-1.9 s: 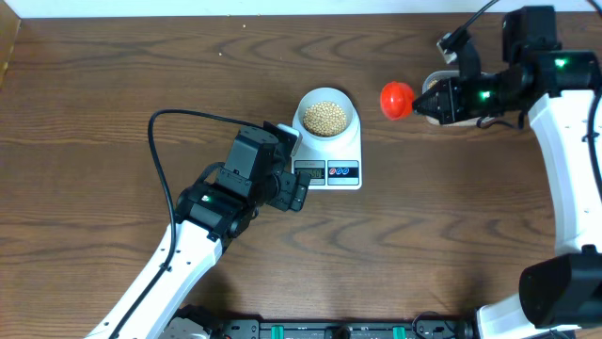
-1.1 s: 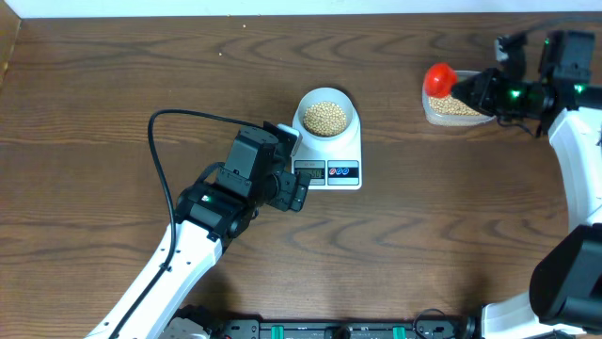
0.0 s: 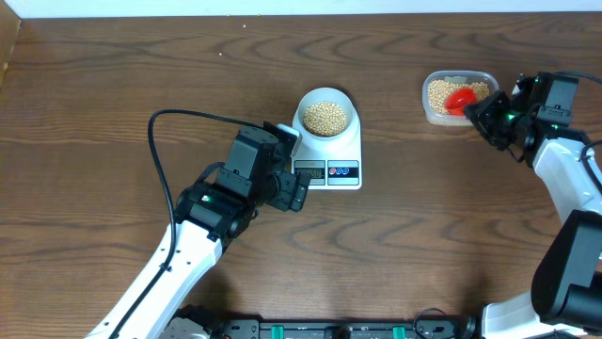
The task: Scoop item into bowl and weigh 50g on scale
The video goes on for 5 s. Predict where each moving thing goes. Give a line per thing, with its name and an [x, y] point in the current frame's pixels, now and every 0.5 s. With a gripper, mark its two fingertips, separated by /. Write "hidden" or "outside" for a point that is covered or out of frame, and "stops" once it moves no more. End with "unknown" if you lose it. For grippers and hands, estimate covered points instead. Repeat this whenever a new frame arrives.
robot's right gripper: [466, 108]/[469, 112] [454, 112]/[475, 145] [469, 121]/[503, 145] [485, 185]/[540, 197] [486, 179]/[545, 184] [458, 188]/[513, 186] [449, 191]/[503, 186] stops

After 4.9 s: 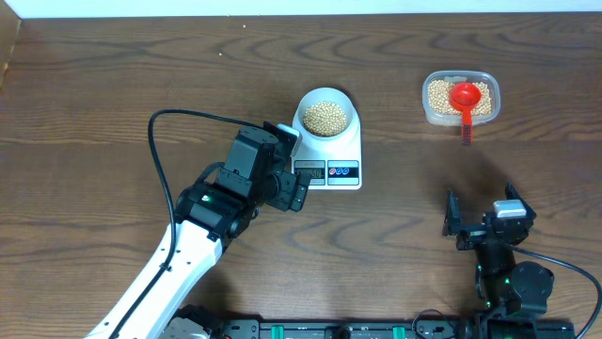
robot's left gripper: [271, 161]/[309, 178] [271, 161]/[309, 178] [254, 153]/[293, 170] [209, 174]/[254, 192] [190, 187]/[236, 200] [195, 187]/[239, 199] [192, 187]/[236, 197] [185, 181]/[231, 189] [187, 183]/[233, 191] stops

